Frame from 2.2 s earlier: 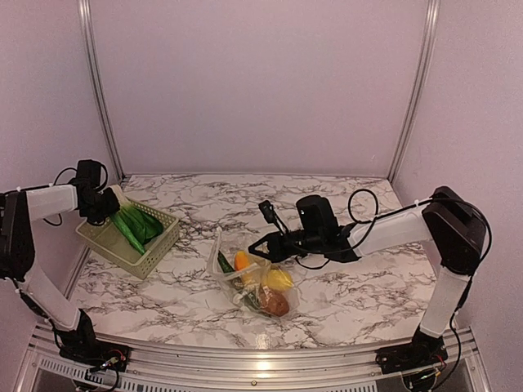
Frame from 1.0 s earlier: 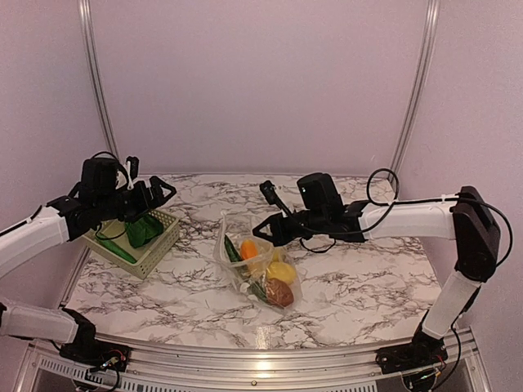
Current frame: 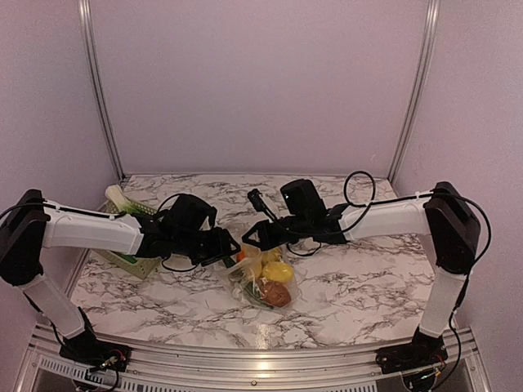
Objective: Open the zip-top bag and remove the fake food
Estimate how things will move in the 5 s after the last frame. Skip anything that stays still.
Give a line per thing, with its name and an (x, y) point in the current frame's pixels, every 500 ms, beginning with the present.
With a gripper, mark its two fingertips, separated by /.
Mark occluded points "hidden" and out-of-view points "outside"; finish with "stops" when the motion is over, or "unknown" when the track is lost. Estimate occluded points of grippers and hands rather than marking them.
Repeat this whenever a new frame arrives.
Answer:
dark green cucumber: (244, 282) (244, 281) (243, 282) (229, 258) (211, 226) (149, 205) (119, 224) (120, 242) (128, 244) stops
brown potato: (275, 293) (272, 294) (271, 296) (270, 299) (271, 301) stops
robot's left gripper: (225, 255)/(240, 249) (223, 258)/(238, 252) (233, 258)/(238, 256) (228, 232)/(233, 230) (197, 193)/(203, 191) (121, 165)/(126, 162) (93, 201)/(98, 197) (103, 231)/(109, 225) (103, 211)/(116, 198) (160, 203)/(173, 196) (216, 248)/(230, 248)
robot's right gripper: (243, 240)/(243, 240) (242, 245)/(242, 245) (242, 247)/(242, 247) (250, 248)/(250, 248) (247, 247)/(247, 247) (247, 243)/(247, 243) stops

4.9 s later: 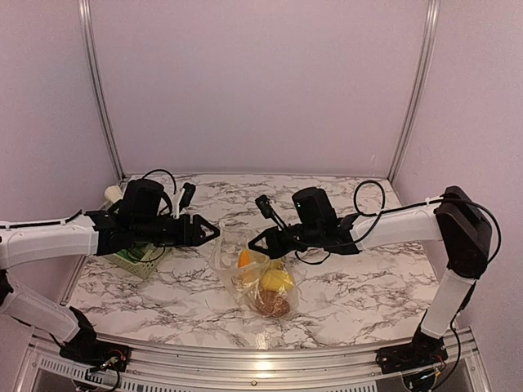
clear zip-top bag: (255, 271) (261, 276) (264, 278) (265, 279) (260, 268) (258, 265) (257, 265) (257, 265) (257, 265) (257, 263) (258, 260)
orange-yellow mango: (248, 266) (249, 267) (253, 270) (248, 267) (225, 239) (173, 213) (136, 214) (143, 230) (157, 240) (157, 240) hidden
dull yellow fruit: (273, 265) (276, 264) (281, 263) (283, 264) (280, 261) (279, 261) (279, 261) (279, 261) (279, 261) (279, 259) (274, 252)
brown potato: (272, 304) (274, 303) (279, 302) (280, 302) (277, 299) (276, 299) (276, 299) (276, 299) (276, 299) (277, 298) (274, 293)
robot's left gripper: (205, 235)/(219, 233) (239, 266)/(256, 267) (241, 269)/(265, 270) (242, 271)/(258, 271) (226, 243)/(241, 242) (159, 206)/(173, 198) (115, 219)/(127, 206) (134, 232)/(153, 221) (131, 207)/(151, 194) (190, 217)/(209, 214) (228, 252)/(242, 253)
robot's right gripper: (250, 245)/(250, 245) (250, 242)/(250, 242) (251, 244)/(251, 244) (252, 247)/(252, 247) (254, 246)/(254, 246) (255, 247)/(255, 247) (255, 247)/(255, 247) (255, 247)/(255, 247) (255, 247)/(255, 247) (253, 244)/(253, 244) (243, 231)/(243, 231)

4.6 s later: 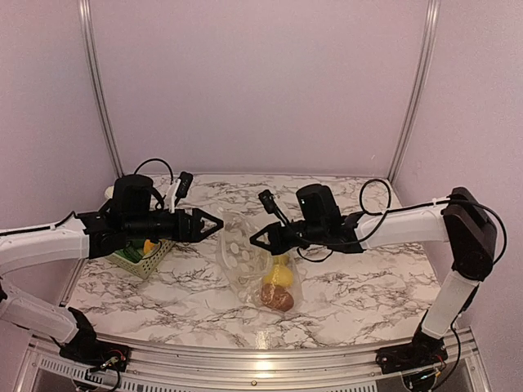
clear zip-top bag: (257, 262) (258, 259) (257, 262) (257, 262) (257, 265) (255, 271) (255, 268) (253, 271) stops
bright yellow lemon: (279, 276) (274, 271) (271, 269) (270, 269) (270, 269) (263, 270) (255, 264) (248, 259) (244, 266) stops
dull yellow fruit: (279, 259) (273, 251) (267, 249) (267, 249) (267, 249) (264, 250) (264, 248) (270, 253) stops
brown potato: (277, 298) (273, 291) (271, 290) (270, 290) (273, 291) (272, 292) (268, 289) (259, 294) (263, 296) stops
robot's left gripper: (203, 223)/(221, 223) (230, 251)/(243, 251) (236, 257)/(247, 257) (238, 257)/(250, 256) (243, 263)/(255, 263) (244, 274)/(260, 275) (241, 267)/(264, 269) (239, 262)/(263, 266) (231, 274)/(253, 279) (222, 263)/(235, 264) (231, 265)/(247, 267)
robot's right gripper: (251, 241)/(251, 241) (240, 230)/(240, 230) (247, 228)/(255, 225) (291, 250)/(300, 249) (285, 265)/(287, 266) (277, 269)/(277, 269) (267, 267)/(267, 267) (262, 274)/(262, 274) (277, 278)/(277, 278) stops

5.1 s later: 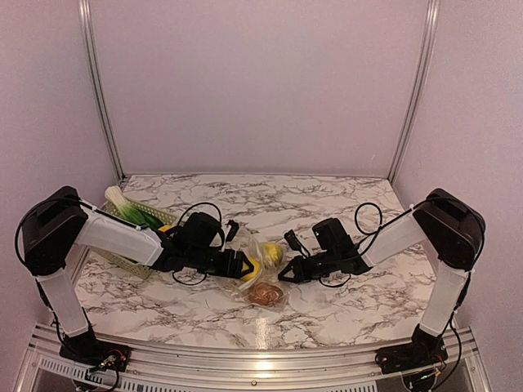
bright yellow lemon: (247, 268) (248, 264) (228, 248) (165, 214) (120, 223) (107, 226) (110, 225) stops
dull yellow fruit: (272, 254) (273, 253) (274, 252) (275, 252) (276, 252) (276, 252) (274, 252) (272, 252) (271, 252) (265, 253) (253, 258)
robot's left gripper: (234, 267)/(252, 269) (238, 264)/(254, 265) (215, 246)/(228, 246) (150, 214)/(162, 209) (106, 232)/(117, 222) (99, 220)/(115, 204) (165, 231)/(179, 227) (205, 261)/(216, 261) (223, 266)/(235, 265) (226, 265)/(239, 263) (230, 261)/(244, 259)
robot's right gripper: (280, 276)/(280, 276) (280, 276)/(280, 276) (280, 276)/(280, 276) (283, 276)/(283, 276) (283, 276)/(283, 276) (284, 275)/(284, 275) (283, 267)/(283, 267) (283, 262)/(289, 261) (287, 247)/(295, 249) (280, 248)/(280, 248) (263, 255)/(263, 255)

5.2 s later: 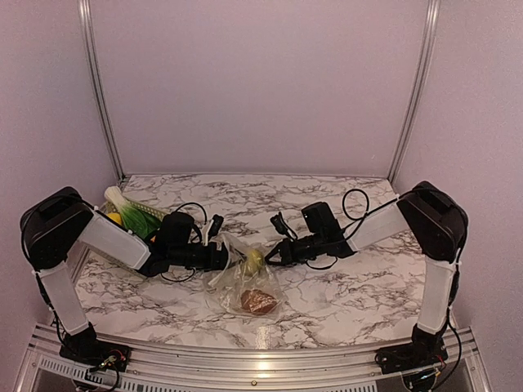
dull yellow fruit: (253, 261) (245, 262) (230, 261) (209, 256) (169, 244) (140, 240) (142, 247) stops
robot's left gripper: (231, 261)/(245, 259) (238, 267)/(255, 267) (233, 267)/(250, 268) (209, 263)/(225, 263) (164, 231)/(180, 225) (123, 238)/(144, 224) (135, 231)/(155, 220) (183, 256)/(193, 253) (206, 278)/(216, 277) (228, 284)/(237, 284) (241, 290)/(249, 293)
robot's right gripper: (264, 261)/(264, 261) (258, 266)/(258, 266) (266, 270)/(266, 270) (276, 268)/(276, 268) (279, 268)/(279, 268) (278, 263)/(280, 263) (282, 246)/(289, 245) (277, 287)/(283, 286) (270, 303)/(276, 302) (271, 306)/(271, 306) (270, 299)/(270, 299)

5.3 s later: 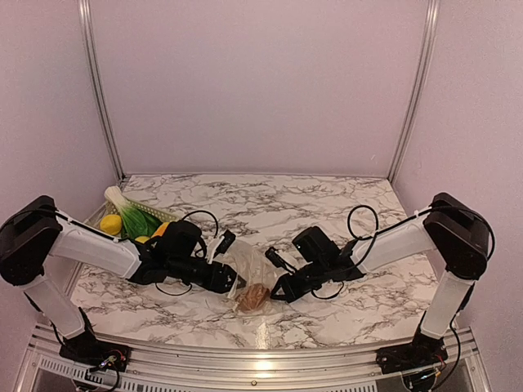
clear zip-top bag: (249, 279) (257, 283) (264, 288) (260, 287) (251, 285) (249, 279) (250, 276) (251, 274) (254, 270) (264, 260) (266, 259)
brown potato: (253, 297) (257, 296) (258, 294) (246, 290) (227, 286) (201, 263) (173, 252) (146, 244) (122, 238) hidden (114, 234)
robot's left gripper: (237, 281)/(245, 284) (247, 285)/(257, 290) (254, 291)/(272, 305) (243, 290)/(259, 302) (224, 286)/(239, 294) (206, 266)/(217, 267) (140, 229)/(152, 219) (112, 237)/(127, 222) (118, 229)/(137, 213) (181, 251)/(196, 249) (216, 279)/(231, 280)
robot's right gripper: (272, 296)/(272, 296) (274, 293)/(274, 293) (274, 293)/(274, 293) (275, 292)/(275, 292) (280, 288)/(280, 288) (285, 287)/(285, 287) (289, 287)/(289, 287) (291, 286)/(291, 286) (293, 282)/(293, 282) (294, 275)/(294, 275) (295, 274)/(295, 274)

